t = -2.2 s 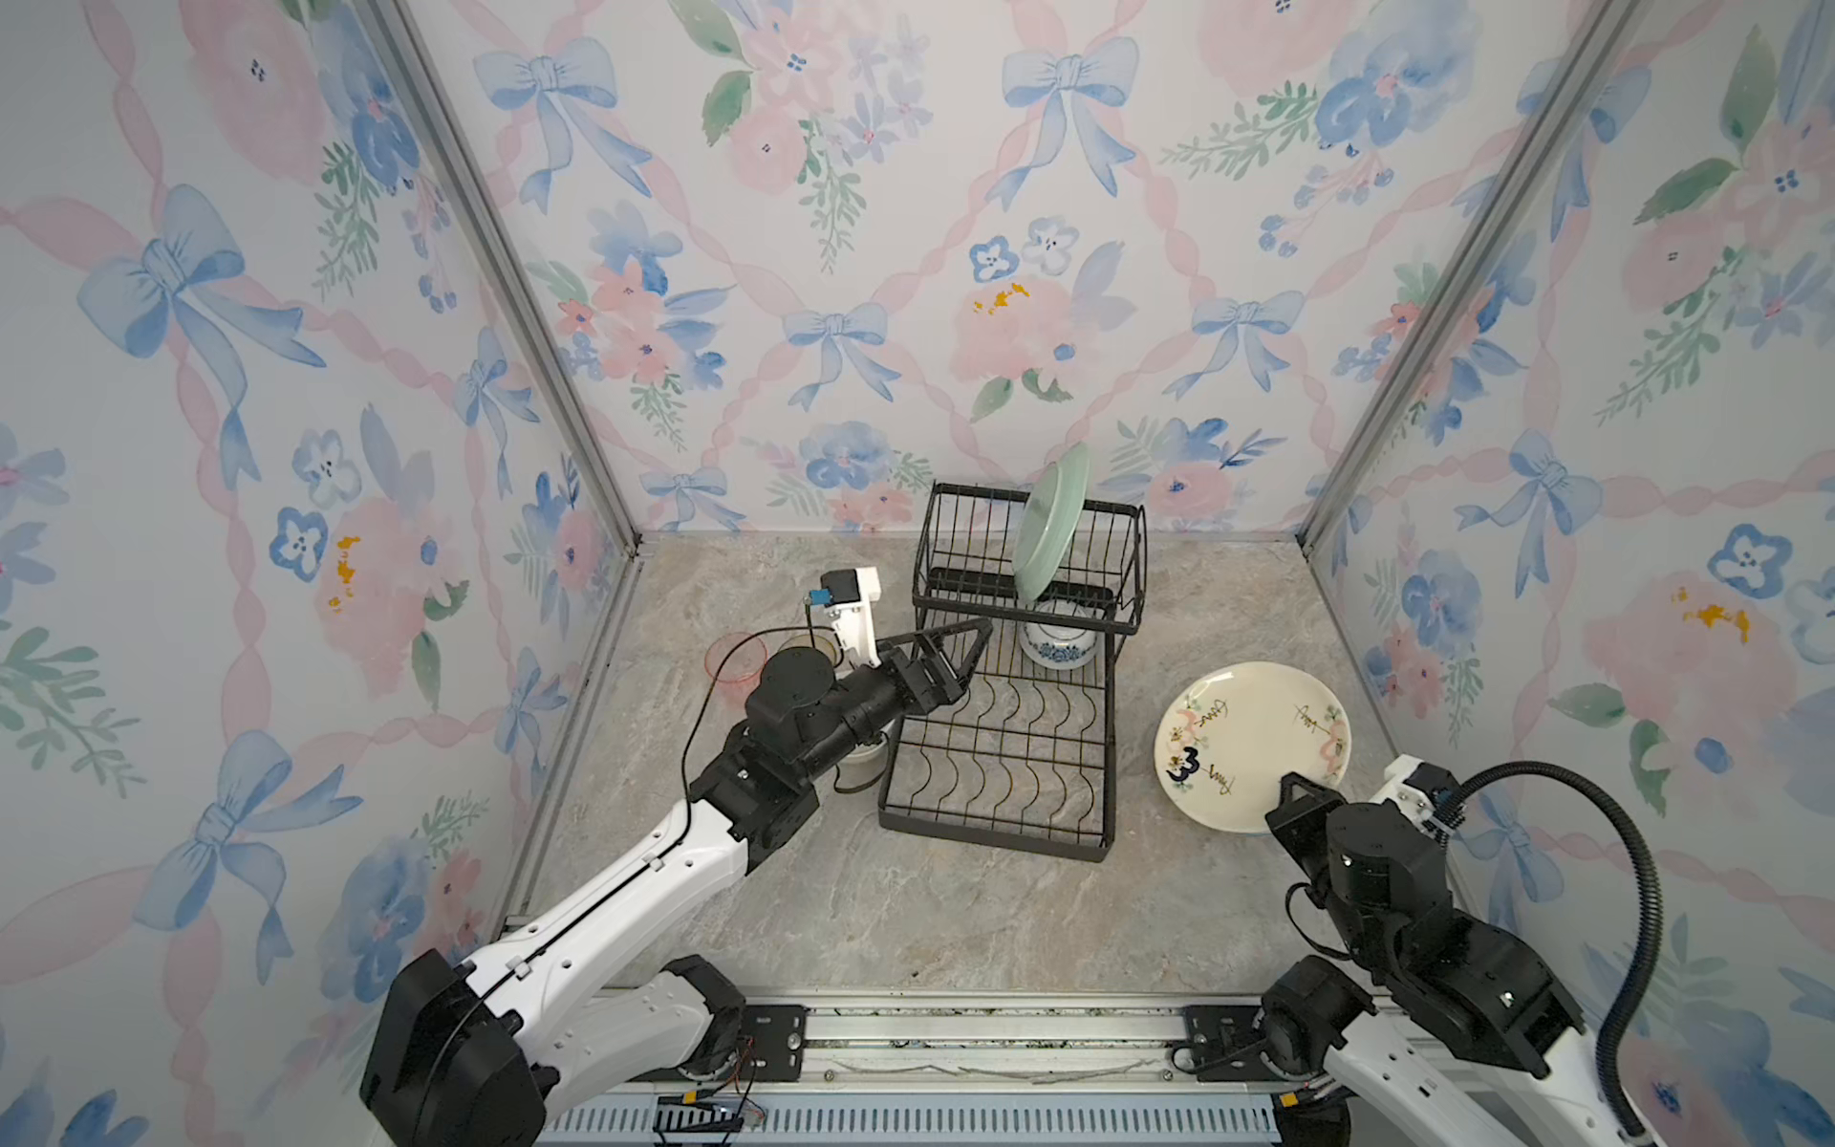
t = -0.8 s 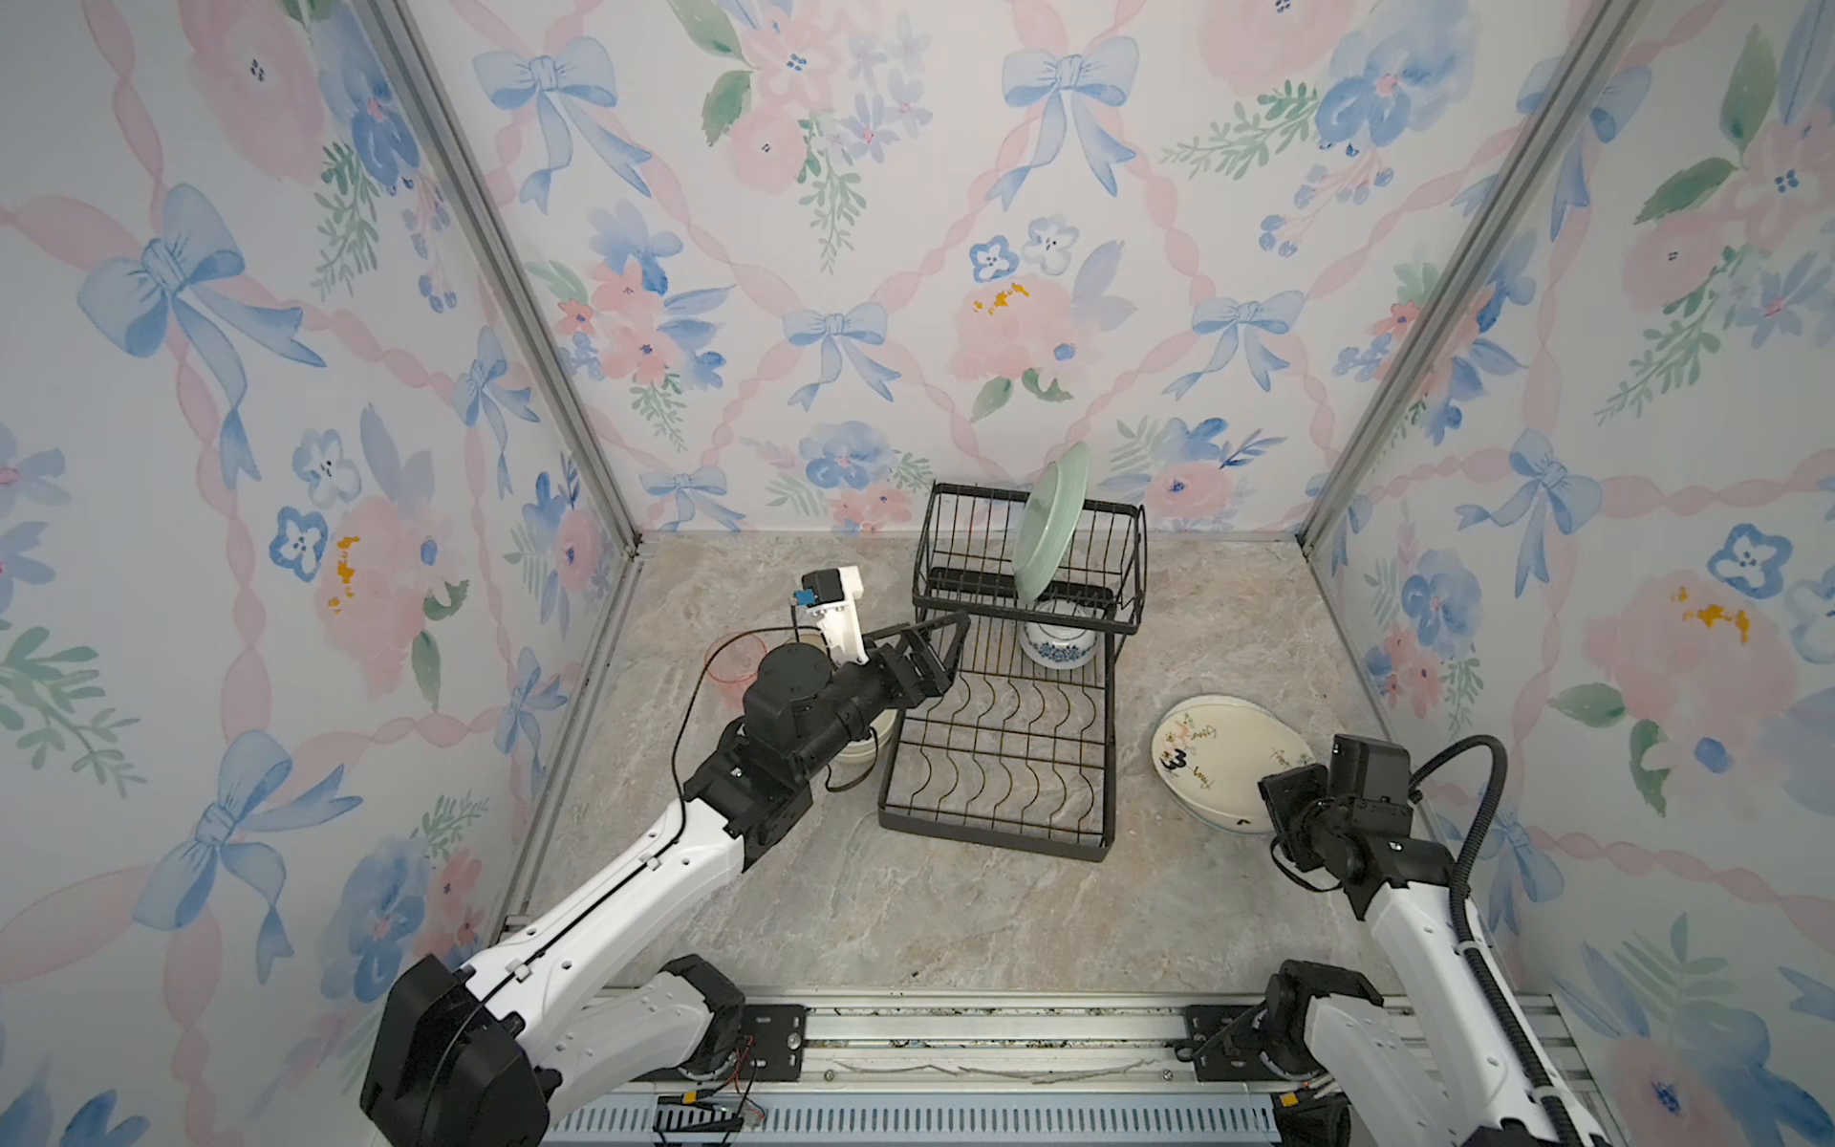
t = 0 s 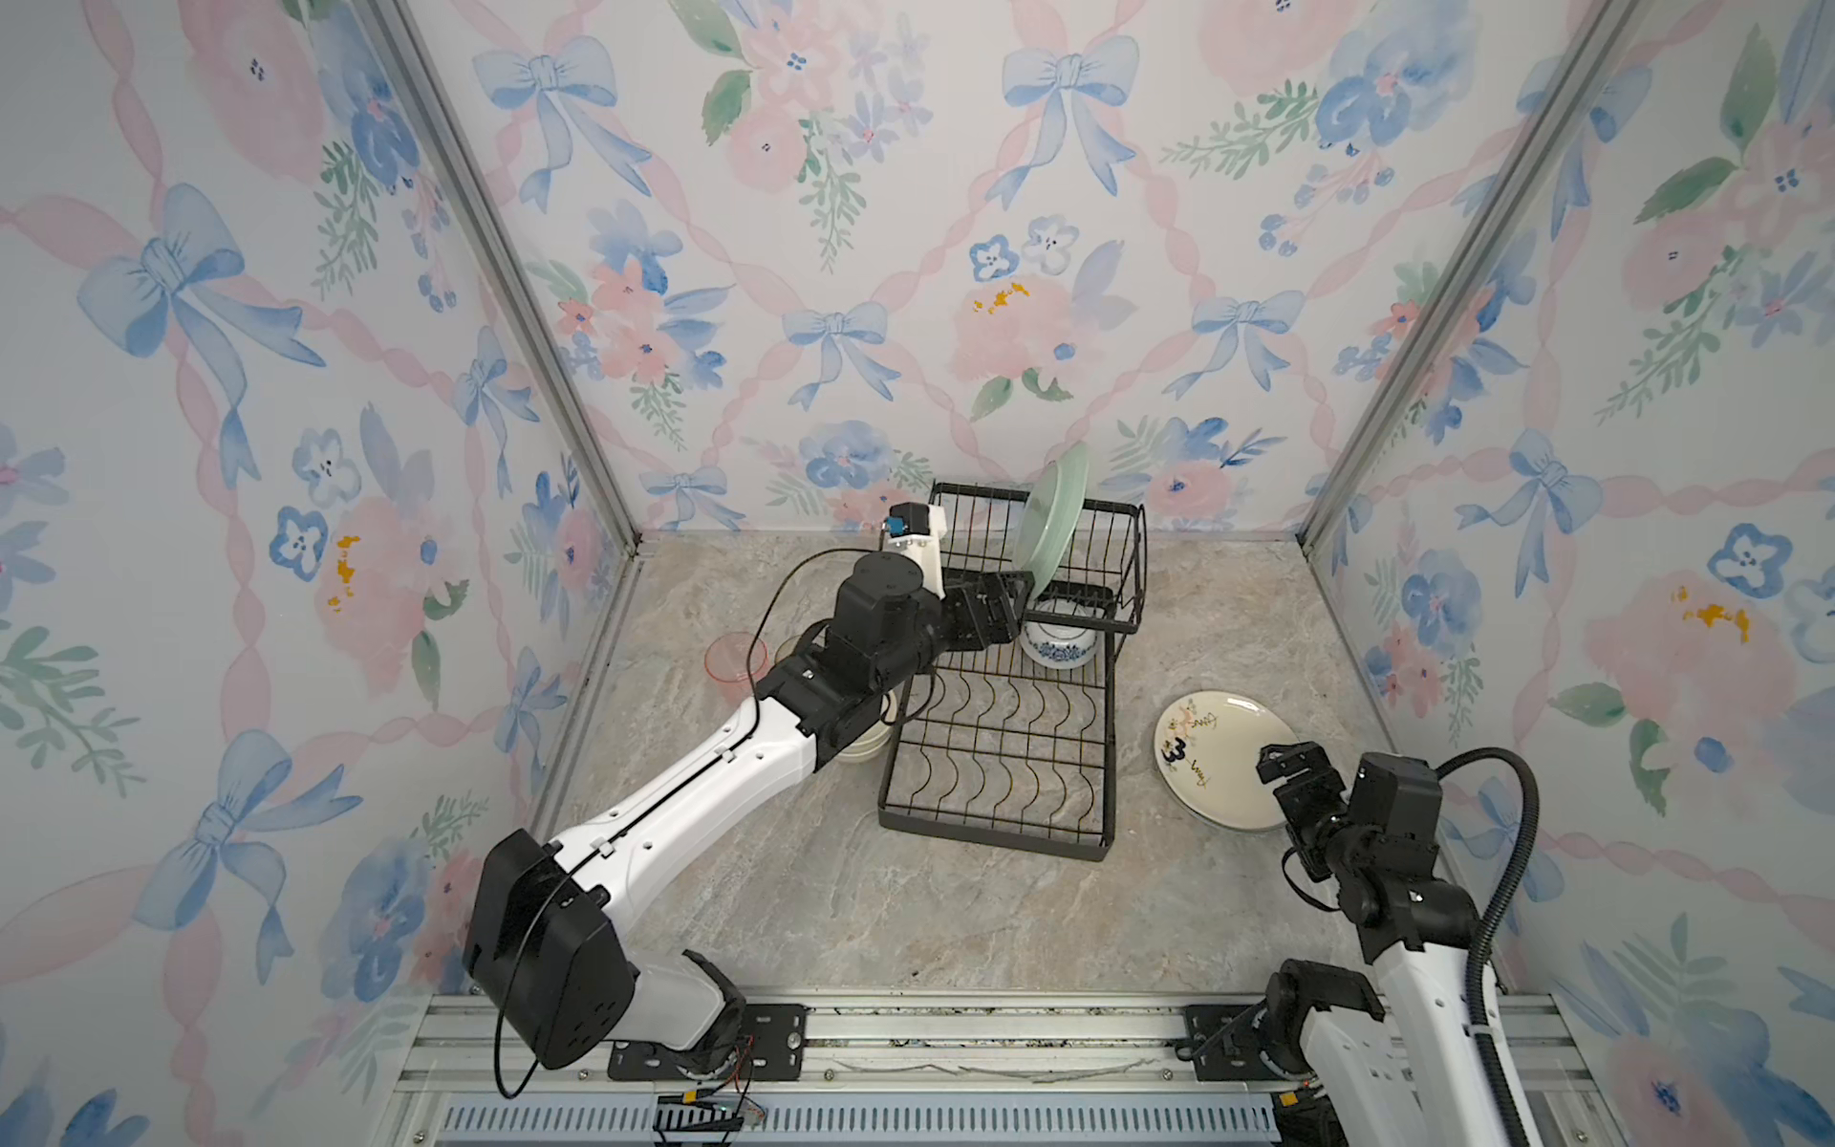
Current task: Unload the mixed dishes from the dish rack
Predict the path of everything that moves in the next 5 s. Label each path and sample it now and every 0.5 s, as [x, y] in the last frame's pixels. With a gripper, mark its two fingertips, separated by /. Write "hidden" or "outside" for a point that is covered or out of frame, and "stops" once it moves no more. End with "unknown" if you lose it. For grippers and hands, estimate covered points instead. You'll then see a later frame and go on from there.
mint green flower plate: [1052, 522] [1061, 522] [1051, 523] [1047, 527] [1049, 524] [1049, 519] [1044, 499] [1039, 476] [1076, 554] [1136, 578] [1141, 593]
robot's left gripper: [965, 588]/[1030, 580] [1017, 553]/[1097, 565] [1031, 546]/[1080, 557] [1027, 529]/[1039, 531] [1026, 525]/[1037, 527] [1024, 521]/[1034, 523] [1020, 504]/[1031, 507] [984, 507]/[996, 508] [1031, 586]/[1041, 585] [1090, 607]/[1097, 605] [1108, 631]/[1114, 629]
robot's right gripper: [1265, 750]/[1298, 818] [1228, 730]/[1277, 782] [1238, 749]/[1290, 797] [1243, 762]/[1298, 809] [1241, 767]/[1297, 814] [1233, 768]/[1287, 811] [1229, 753]/[1284, 791] [1222, 724]/[1264, 757] [1231, 688]/[1245, 712] [1212, 669]/[1222, 691] [1174, 638]/[1179, 651]

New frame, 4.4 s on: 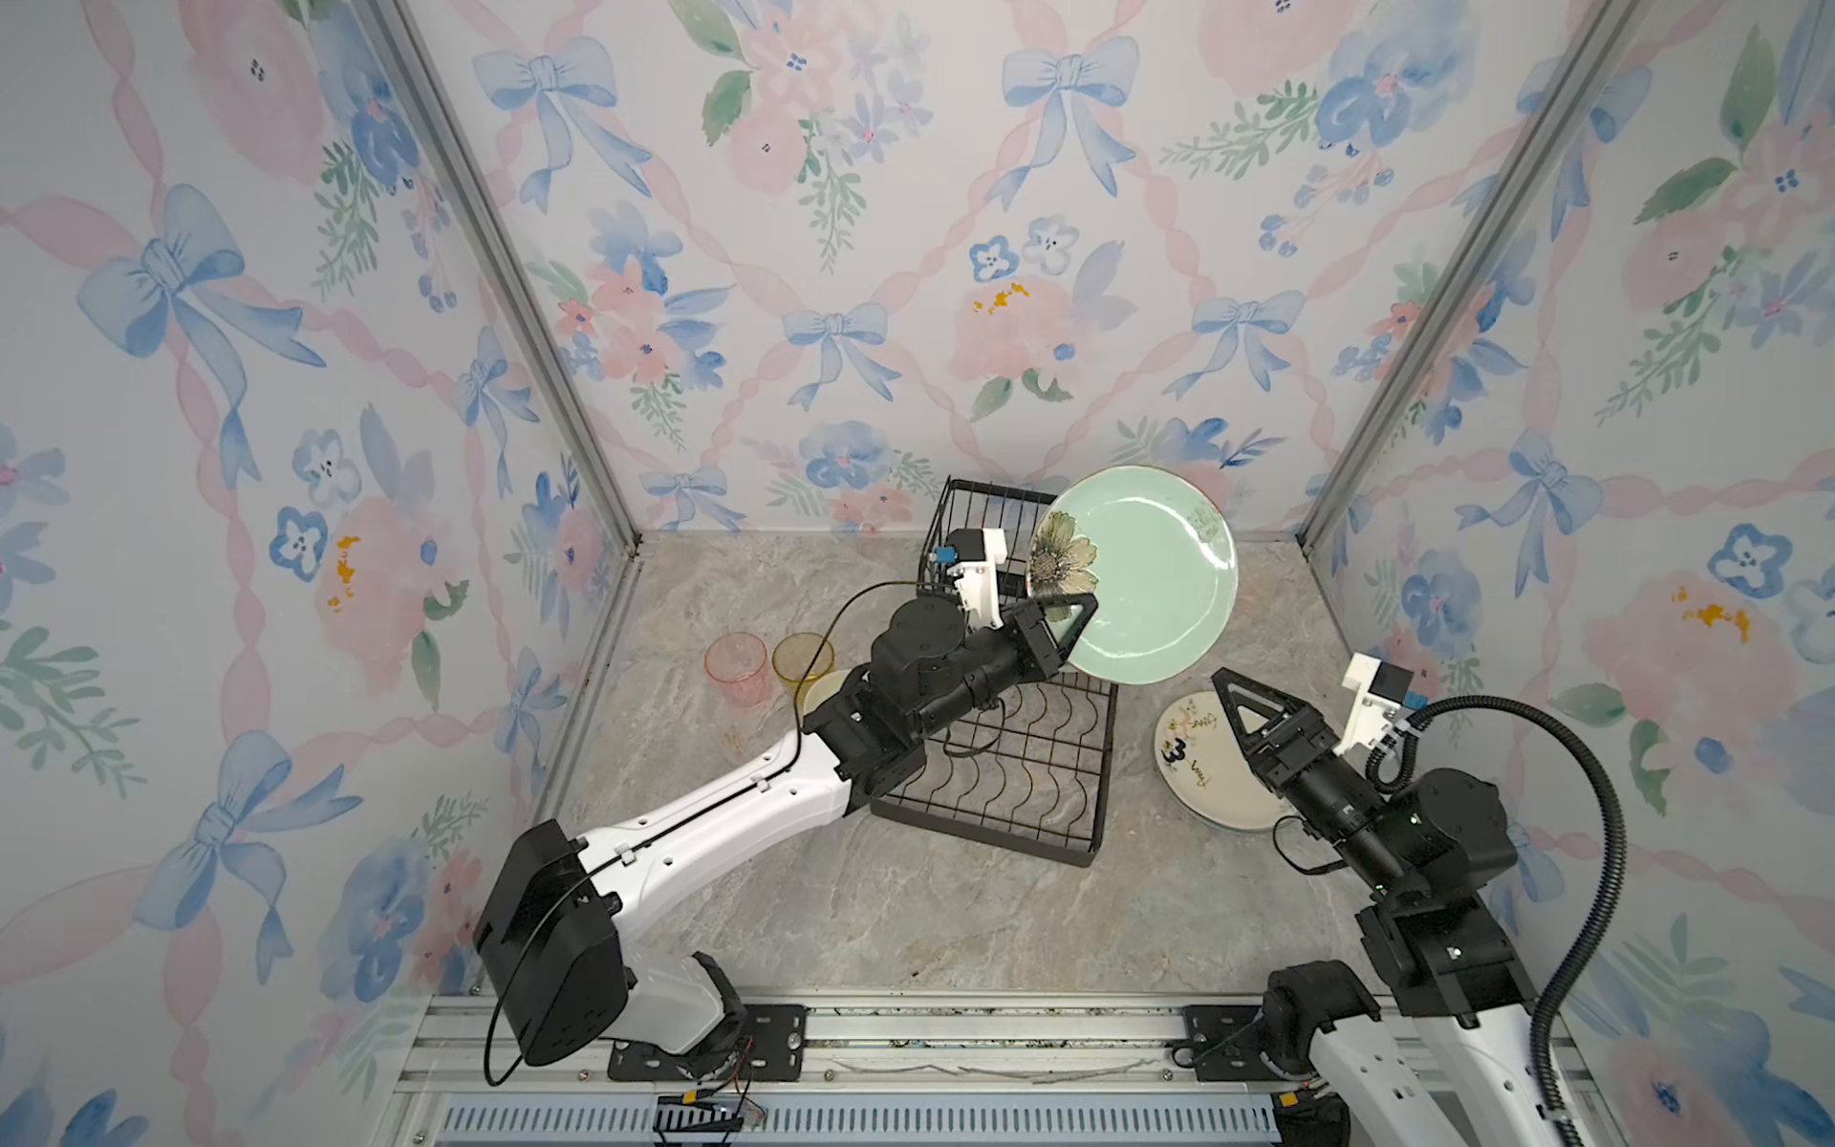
mint green flower plate: [1135, 576] [1140, 591] [1145, 606] [1164, 630] [1230, 678] [1261, 739] [1256, 764] [1241, 768] [1227, 754] stops
robot's left gripper: [1085, 603]/[1091, 601] [1110, 629]/[1116, 627] [1103, 632]/[1108, 629] [1093, 643]/[1136, 632] [1040, 629]/[1100, 625] [971, 633]/[1042, 632] [925, 652]/[999, 649] [899, 671]/[973, 666] [853, 711]/[929, 703] [864, 780]/[925, 770] [890, 818]/[938, 798]
robot's right gripper: [1215, 672]/[1225, 695] [1176, 641]/[1184, 658] [1180, 628]/[1180, 632] [1187, 652]/[1188, 658] [1254, 689]/[1256, 698] [1289, 772]/[1292, 783] [1275, 786]/[1277, 798] [1260, 767]/[1273, 820] [1246, 737]/[1278, 805] [1229, 717]/[1282, 772] [1234, 721]/[1306, 760]

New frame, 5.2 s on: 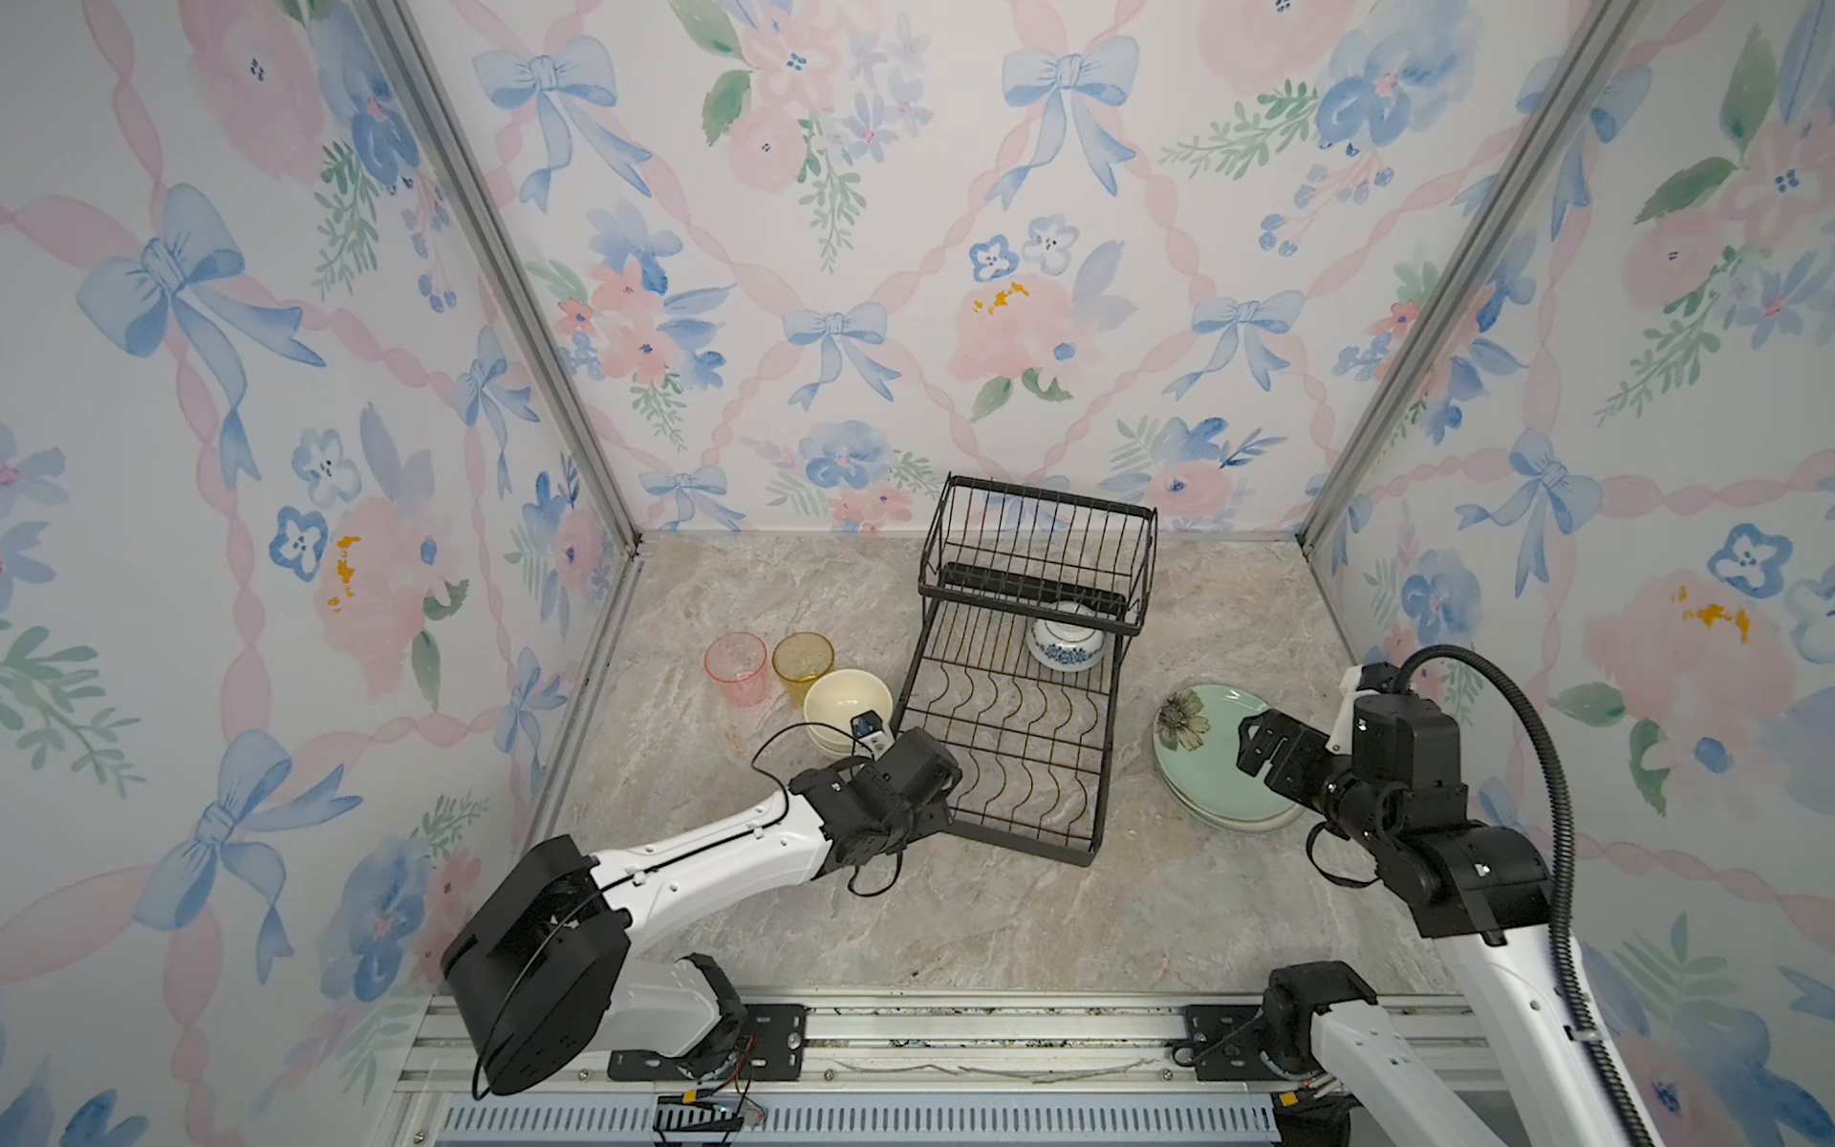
amber translucent cup: [806, 668] [802, 666] [798, 664] [793, 660] [788, 653] [785, 650] stops
cream bowl stack: [849, 714] [847, 712] [842, 710] [833, 707] [822, 702] [820, 700] [818, 698] stops
robot's left gripper: [895, 817]/[939, 800] [864, 793]/[893, 779] [864, 778]/[874, 775] [855, 764]/[863, 762] [844, 748]/[852, 746] [821, 731]/[864, 719] [860, 734]/[916, 723] [910, 782]/[968, 771] [905, 787]/[960, 775] [890, 797]/[938, 782] [901, 776]/[924, 767]
robot's right gripper: [1242, 724]/[1318, 760] [1248, 730]/[1326, 764] [1242, 732]/[1319, 766] [1238, 736]/[1313, 770] [1183, 734]/[1254, 754] [1150, 691]/[1219, 709] [1115, 675]/[1179, 695] [1105, 688]/[1170, 707] [1112, 687]/[1178, 705] [1121, 685]/[1187, 702] [1164, 685]/[1234, 705]

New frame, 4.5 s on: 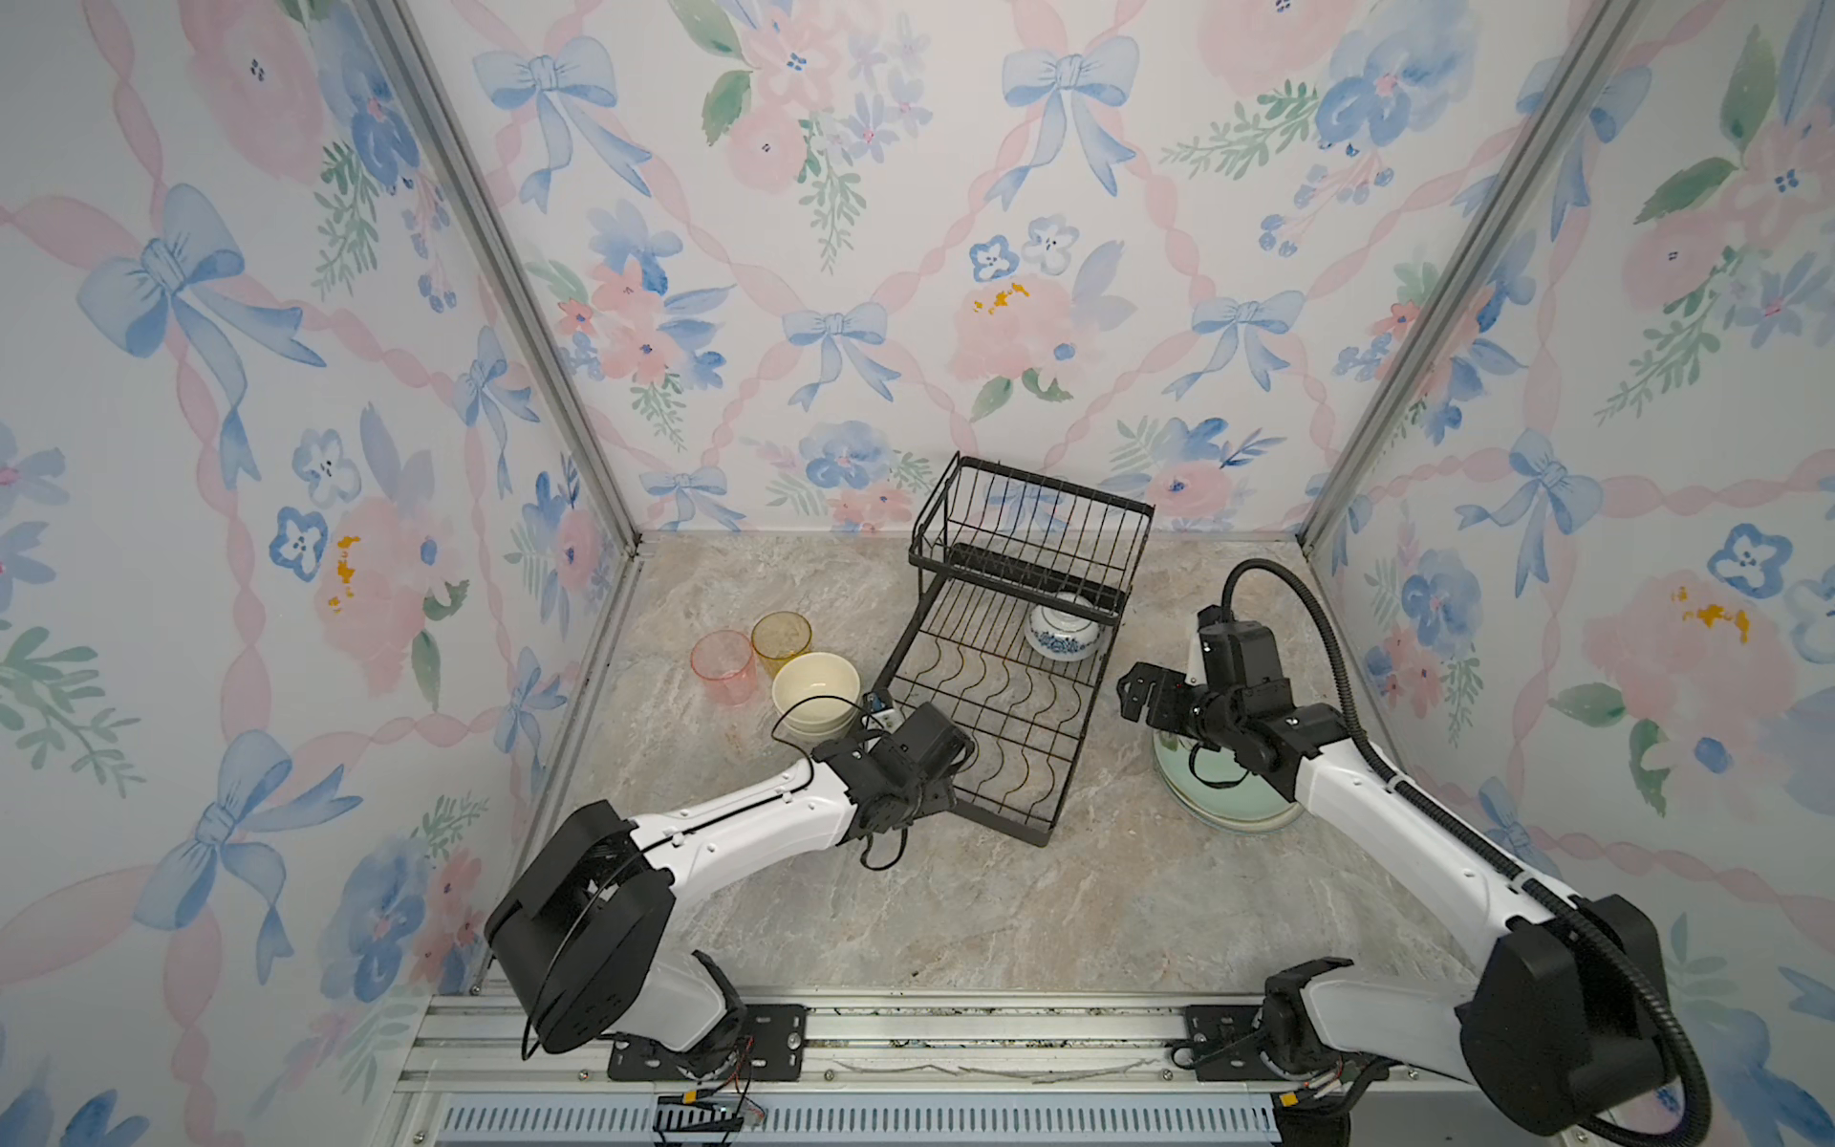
black wire dish rack: [1001, 648] [1004, 646] [1008, 644] [1012, 642] [1006, 666] [1000, 686] [995, 695] [983, 708] stops
blue and white patterned bowl: [1061, 628] [1068, 634] [1076, 639] [1084, 645] [1084, 688] [1083, 724] [1079, 736] [1069, 754] stops
pink translucent cup: [722, 665] [722, 665] [721, 665] [720, 665] [705, 662] [693, 660] stops
amber translucent cup: [780, 645] [776, 639] [772, 634] [768, 628] [764, 623] stops
cream bowl stack: [817, 697] [809, 692] [800, 687] [791, 682] [775, 678] [762, 674] stops
robot's left gripper: [890, 797]/[940, 782] [901, 777]/[924, 768] [888, 757]/[905, 750] [877, 750]/[891, 746] [855, 757]/[865, 754] [821, 760]/[826, 758] [812, 761]/[814, 760] [787, 785]/[810, 776] [780, 780]/[820, 764] [785, 797]/[825, 782] [793, 795]/[831, 781]
robot's right gripper: [1119, 685]/[1185, 703] [1162, 684]/[1231, 704] [1187, 693]/[1258, 714] [1190, 697]/[1260, 721] [1196, 691]/[1264, 717] [1196, 690]/[1265, 716] [1183, 692]/[1249, 720] [1169, 696]/[1197, 709] [1130, 702]/[1131, 702] [1104, 706]/[1105, 707] [1090, 721]/[1092, 722]

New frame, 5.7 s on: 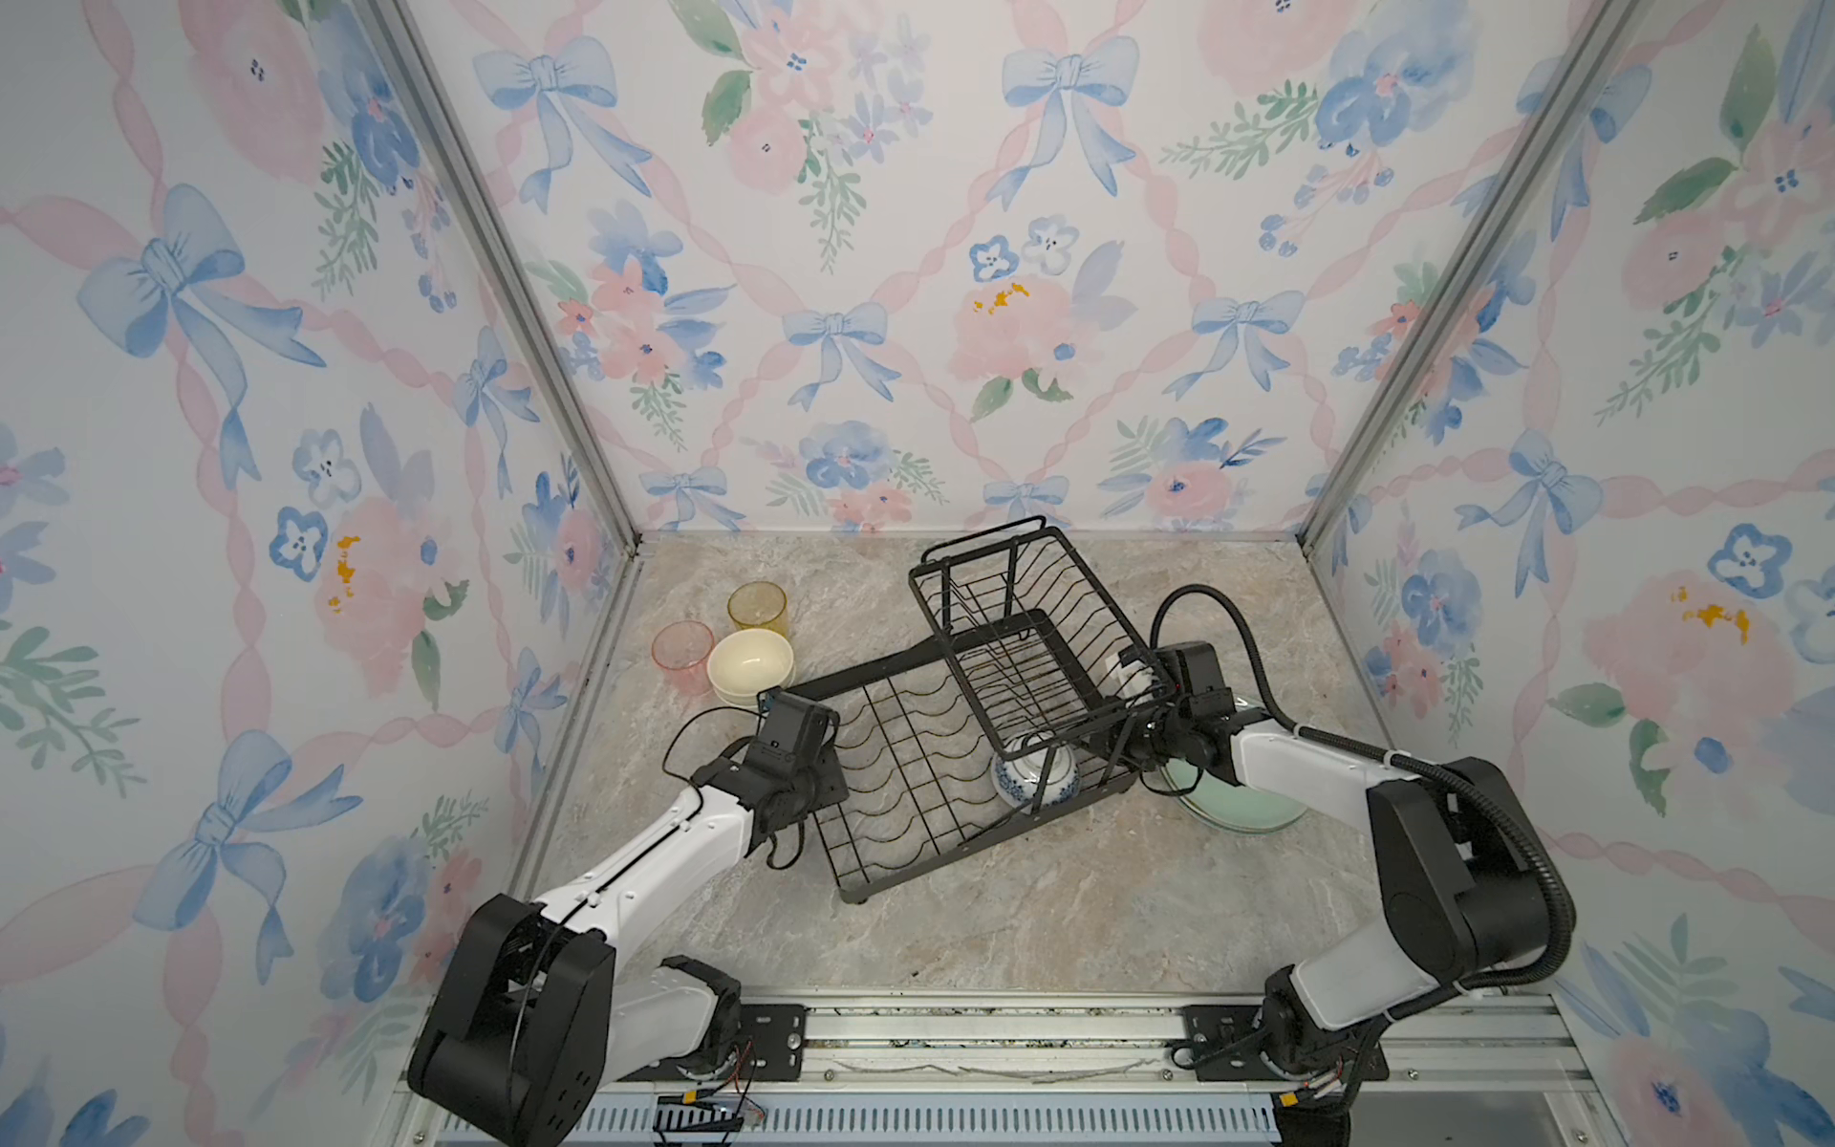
black wire dish rack: [983, 708] [979, 710] [985, 708] [1008, 711] [1022, 715] stops
blue and white patterned bowl: [1032, 771] [1020, 778] [1022, 777] [1044, 783] [1058, 790] stops
robot's left gripper: [799, 788]/[837, 774] [801, 788]/[840, 774] [810, 779]/[865, 763] [861, 741]/[928, 717] [897, 746]/[965, 724] [902, 742]/[969, 721] [941, 748]/[1010, 730] [978, 793]/[1046, 776] [994, 785]/[1060, 764] [1001, 772]/[1069, 755] [1000, 762]/[1071, 753]
robot's right gripper: [1066, 737]/[1067, 737] [1049, 744]/[1050, 745] [1080, 703]/[1104, 719] [1122, 700]/[1170, 730] [1160, 718]/[1218, 748] [1193, 711]/[1264, 740] [1234, 703]/[1303, 742] [1253, 683]/[1315, 723] [1247, 703]/[1307, 744] stops

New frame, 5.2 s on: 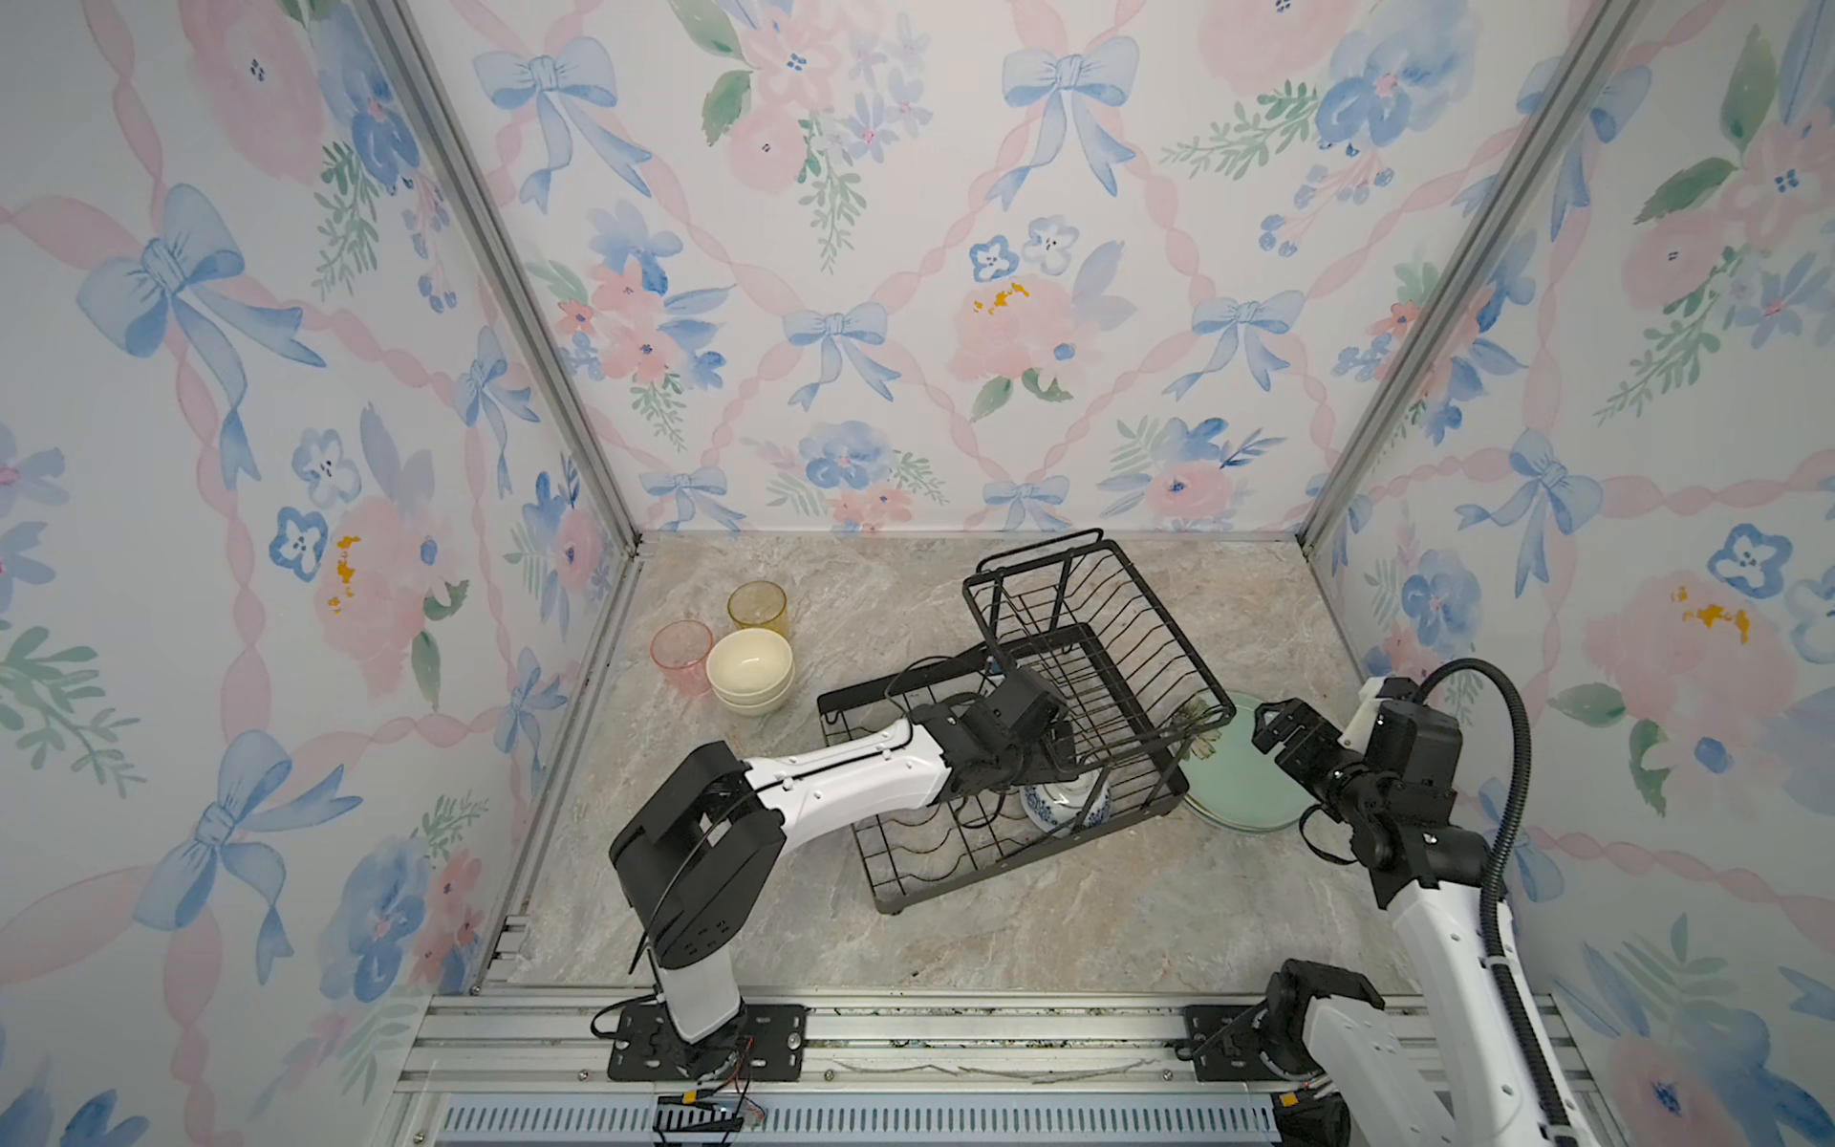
blue and white patterned bowl: [1067, 794] [1073, 791] [1075, 789] [1075, 789] [1074, 788] [1073, 787] [1072, 786] [1068, 786] [1044, 782] [986, 770] [938, 760]
robot's left gripper: [999, 763]/[1071, 756] [1005, 760]/[1074, 753] [984, 790]/[1049, 787] [989, 800]/[1038, 795] [1007, 801]/[1060, 790] [1018, 797]/[1071, 784] [1021, 793]/[1076, 779] [1019, 795]/[1073, 780] [980, 788]/[1035, 771] [914, 765]/[969, 744] [856, 747]/[913, 725]
robot's right gripper: [1261, 709]/[1316, 756] [1261, 708]/[1317, 755] [1233, 705]/[1283, 745] [1226, 707]/[1275, 746] [1218, 706]/[1268, 743] [1218, 707]/[1267, 745] [1213, 714]/[1262, 751] [1221, 713]/[1271, 752] [1223, 712]/[1273, 751] [1224, 713]/[1274, 753] [1244, 716]/[1298, 754]

